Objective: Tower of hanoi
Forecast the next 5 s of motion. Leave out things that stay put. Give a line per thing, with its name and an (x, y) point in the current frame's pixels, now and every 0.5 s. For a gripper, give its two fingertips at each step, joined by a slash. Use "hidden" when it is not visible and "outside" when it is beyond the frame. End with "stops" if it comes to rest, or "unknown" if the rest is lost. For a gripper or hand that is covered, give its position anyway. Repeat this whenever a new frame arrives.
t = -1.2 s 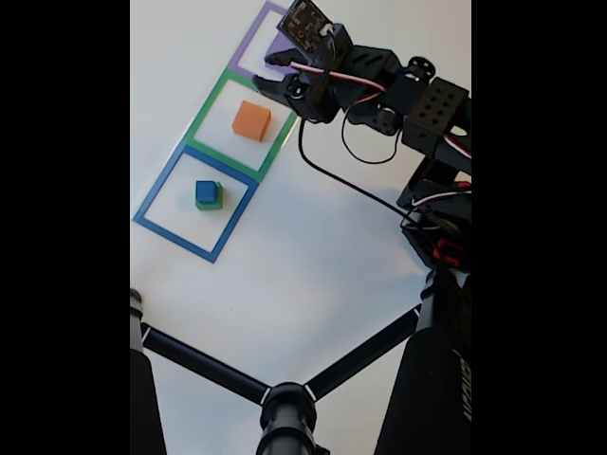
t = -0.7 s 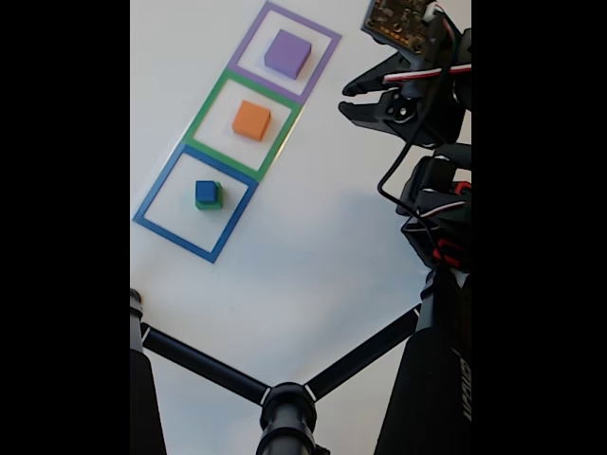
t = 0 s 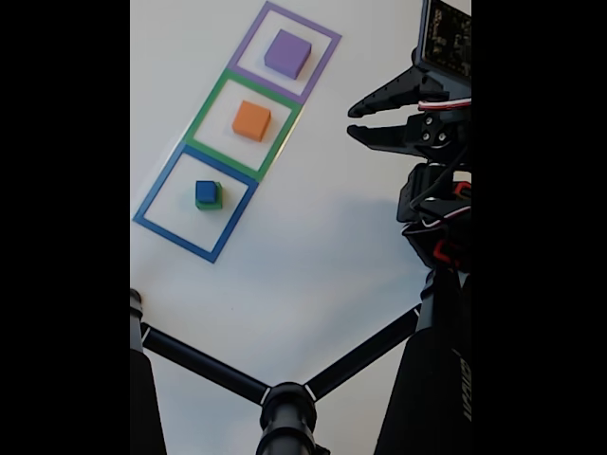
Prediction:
small blue cube: (206, 191) (206, 191) (206, 191) (206, 191) (206, 191) (206, 191) (206, 191) (206, 191) (206, 191) (201, 188) (208, 156)
black robot gripper: (348, 114)/(347, 130) (303, 133)/(296, 186) (233, 136)/(225, 201) (211, 139)/(202, 206) (207, 149)/(201, 213) (203, 160)/(199, 223) (200, 170)/(198, 228) (201, 175)/(197, 221) (200, 179)/(197, 208) (196, 176)/(193, 200) (204, 144)/(198, 168)

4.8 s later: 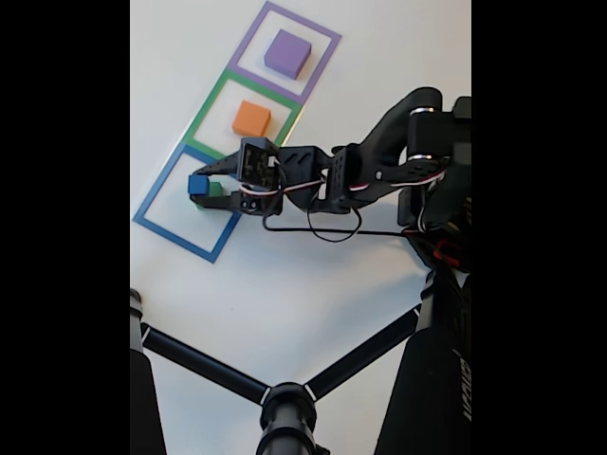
small blue cube: (198, 185) (223, 112) (334, 35) hidden hidden (318, 8) (297, 24) (293, 35) (290, 44) stops
black robot gripper: (193, 173)/(190, 196) (219, 100)/(211, 125) (334, 23)/(317, 53) (370, 0)/(353, 5) (360, 0)/(341, 6) (323, 3)/(303, 18) (303, 16)/(283, 30) (298, 27)/(279, 41) (295, 35)/(272, 54) (299, 39)/(271, 64) (308, 45)/(290, 64)

